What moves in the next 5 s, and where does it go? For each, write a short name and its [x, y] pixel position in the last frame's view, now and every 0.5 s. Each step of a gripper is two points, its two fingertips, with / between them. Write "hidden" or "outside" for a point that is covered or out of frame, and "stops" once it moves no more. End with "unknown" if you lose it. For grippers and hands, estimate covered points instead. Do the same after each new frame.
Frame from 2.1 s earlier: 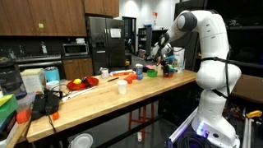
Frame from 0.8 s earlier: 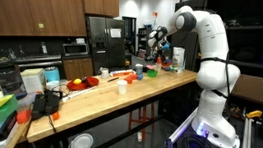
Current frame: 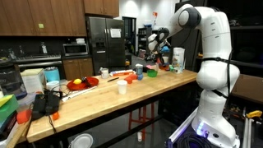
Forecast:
red bowl: [164, 66] [166, 65] [164, 64] [162, 62] [154, 60] [149, 58] [149, 58] [151, 62] [151, 67] [151, 70] [151, 72]
blue bowl: [164, 65] [166, 63] [164, 62] [162, 61] [154, 58] [149, 56] [149, 56] [151, 60] [151, 65] [151, 68] [151, 71]
gripper: [165, 67]/[165, 67] [167, 65]/[167, 65] [167, 64]/[167, 64] [167, 64]/[167, 64] [156, 59]/[157, 60] [152, 59]/[152, 60] [152, 57]/[153, 57] [154, 64]/[154, 64] [154, 68]/[154, 68] [154, 70]/[154, 70] [153, 72]/[154, 72]

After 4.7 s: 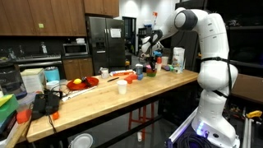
red bowl: [151, 71] [151, 72] [151, 72] [151, 72] [151, 72] [150, 72] [150, 72] [150, 72] [149, 68] [147, 60] [145, 53]
blue bowl: [151, 69] [151, 71] [151, 71] [151, 71] [151, 71] [150, 71] [150, 71] [150, 71] [149, 67] [147, 59] [146, 51]
green bowl: [151, 73] [151, 73] [151, 73] [151, 73] [151, 73] [150, 73] [150, 73] [150, 73] [148, 69] [146, 61] [145, 54]
gripper: [154, 71]/[154, 72] [153, 72]/[154, 72] [153, 70]/[155, 72] [152, 69]/[155, 71] [152, 70]/[155, 73] [151, 72]/[154, 75] [152, 74]/[154, 75] [152, 74]/[153, 74] [151, 71]/[152, 71] [151, 61]/[151, 61] [151, 54]/[151, 55]

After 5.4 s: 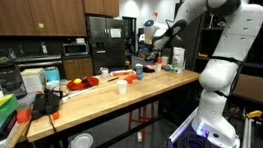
red bowl: [146, 50] [142, 53] [139, 68] [138, 74] [136, 78] [135, 80] stops
blue bowl: [146, 48] [143, 52] [139, 66] [139, 73] [137, 77] [135, 79] stops
green bowl: [145, 51] [142, 54] [138, 69] [138, 75] [136, 80] [135, 81] stops
gripper: [150, 52]/[150, 53] [146, 57]/[146, 58] [141, 71]/[142, 72] [140, 78]/[140, 79] [136, 83]/[136, 83] [135, 84]/[134, 87] [138, 80]/[137, 87] [144, 71]/[143, 80] [155, 65]/[154, 75] [157, 70]/[155, 81] [140, 78]/[137, 87]

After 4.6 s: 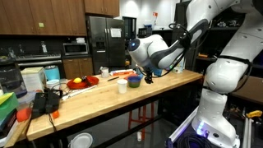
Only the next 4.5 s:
gripper: [154, 72]/[151, 83] [138, 76]/[135, 86] [128, 57]/[128, 66] [124, 32]/[127, 41] [116, 31]/[120, 41] [115, 34]/[119, 43] [108, 33]/[113, 42] [80, 33]/[88, 44] [61, 27]/[73, 39] [56, 23]/[69, 35]

